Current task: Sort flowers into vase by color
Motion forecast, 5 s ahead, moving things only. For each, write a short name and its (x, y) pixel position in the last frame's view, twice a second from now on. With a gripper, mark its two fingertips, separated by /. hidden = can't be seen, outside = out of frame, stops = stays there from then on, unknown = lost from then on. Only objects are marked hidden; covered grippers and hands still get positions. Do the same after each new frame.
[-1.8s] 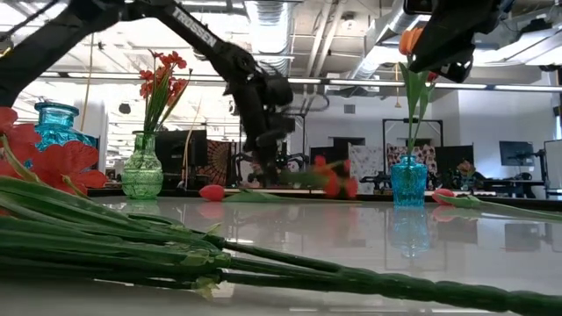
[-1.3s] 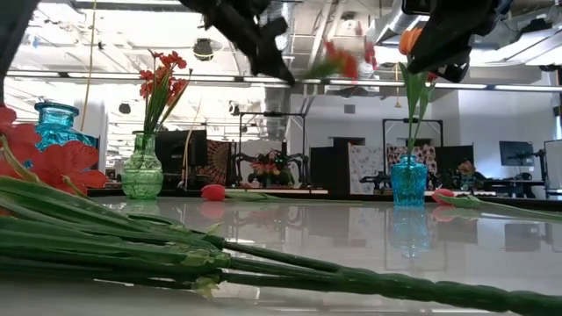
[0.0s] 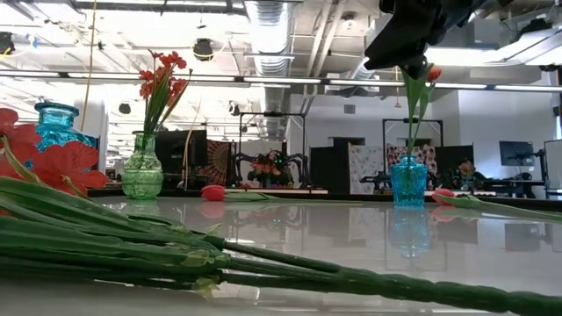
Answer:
red flower bunch: hidden (140, 11) (143, 27) (145, 38) (151, 50) (157, 64) (161, 73) (163, 81) (168, 92) stops
robot's left gripper: outside (139, 22)/(139, 22) (139, 55)/(139, 55) (140, 70)/(140, 70) (145, 78)/(145, 78) (150, 87)/(150, 87) (154, 97)/(155, 97) (151, 98)/(157, 97) (156, 105)/(162, 104) (146, 108)/(152, 108) (142, 103)/(147, 100)

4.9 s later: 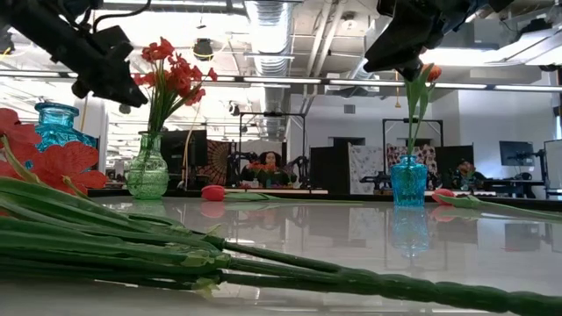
red flower bunch: (136, 239) (136, 239) (136, 239) (136, 239) (136, 239) (136, 239) (136, 239) (136, 239) (136, 239) (119, 258) (186, 223)
robot's left gripper: (140, 106)/(146, 104) (152, 92)/(153, 85) (164, 68)/(158, 56) (186, 29)/(176, 16) (206, 8)/outside (203, 13)/(192, 1) (203, 14)/(193, 2) (193, 27)/(183, 13) (193, 27)/(184, 12) (207, 1)/outside outside
robot's right gripper: (366, 59)/(365, 70) (367, 57)/(366, 69) (367, 56)/(365, 67) (363, 26)/(360, 40) outside/(359, 3) outside/(404, 12) outside/(530, 132) (547, 147)/(421, 182) outside/(370, 280) (454, 300)/(453, 299) (396, 150)/(396, 150)

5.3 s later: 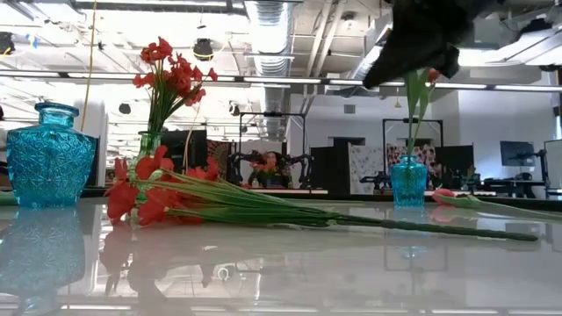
red flower bunch: (227, 202) (227, 202) (227, 202) (228, 191) (231, 162) (266, 102) (321, 21) (331, 3) (324, 3) (320, 3) (317, 3)
robot's right gripper: (365, 87)/(366, 87) (347, 147)/(354, 160) (351, 224)/(357, 227) (350, 232)/(359, 231) (350, 224)/(350, 225) (361, 118)/(362, 119) (340, 29)/(340, 31) outside outside outside outside

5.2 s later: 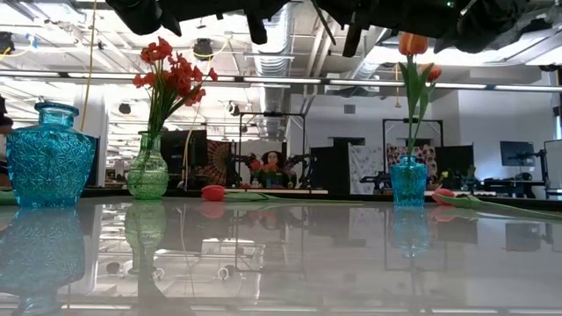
red flower bunch: (315, 3) (316, 3) (265, 3) (210, 3) (154, 4) (128, 12) (121, 24) (128, 33) (140, 44) (152, 67) (158, 80)
robot's left gripper: outside outside outside outside outside (129, 30)/(129, 30) (129, 62)/(129, 62) (133, 69)/(134, 69) (146, 77)/(146, 77) (149, 100)/(149, 100) (153, 115)/(154, 115)
robot's right gripper: outside outside/(306, 1) outside/(305, 12) outside/(304, 20) outside/(304, 24) outside/(304, 29) stops

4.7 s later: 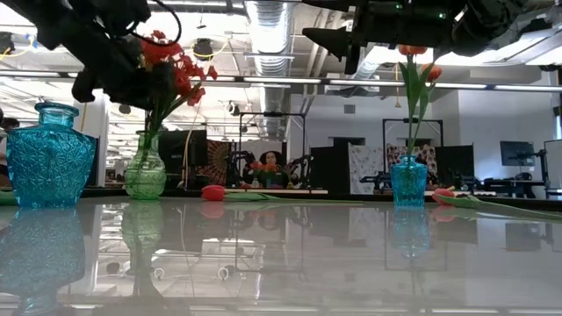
red flower bunch: (170, 93) (170, 92) (174, 91) (179, 90) (183, 88) stops
red flower bunch: (157, 77) (159, 82) (162, 84) (167, 85) (170, 85) (173, 86) (171, 86) (169, 86) stops
red flower bunch: (168, 96) (168, 95) (171, 94) (175, 93) (178, 91) stops
green glass vase: (146, 169) (146, 169) (150, 169) (155, 169) (159, 169) (164, 169) stops
robot's left gripper: (152, 107)/(152, 107) (151, 113)/(153, 113) (153, 117)/(163, 116) (148, 129)/(156, 131) (149, 126)/(155, 128) (150, 118)/(157, 119) (150, 121)/(155, 119) (146, 125)/(148, 119) (151, 91)/(149, 81) (143, 47)/(138, 33) (146, 34)/(144, 25)
robot's right gripper: (303, 1)/(303, 32) (303, 1)/(303, 32) (303, 5)/(303, 36) (302, 7)/(303, 38) (302, 8)/(303, 39) (302, 8)/(303, 39) (300, 18)/(302, 48) (298, 54)/(301, 76) (294, 101)/(301, 112) (282, 158)/(286, 160) (295, 193)/(298, 193)

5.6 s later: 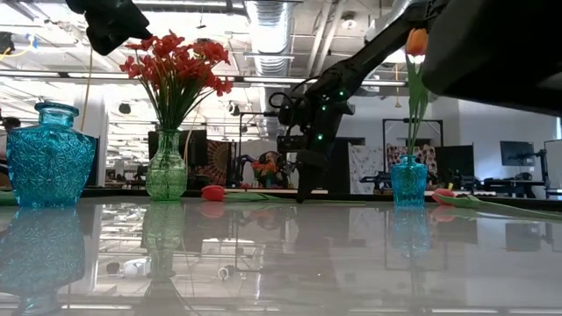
pink tulip: (253, 197) (258, 168) (267, 122) (278, 50) hidden hidden hidden hidden hidden hidden hidden
robot's left gripper: (149, 36)/(147, 27) (149, 29)/(147, 20) outside outside outside outside outside outside outside outside outside
robot's right gripper: (304, 203)/(305, 203) (305, 188)/(305, 188) (300, 133)/(300, 133) (286, 58)/(286, 58) outside outside outside outside outside outside outside

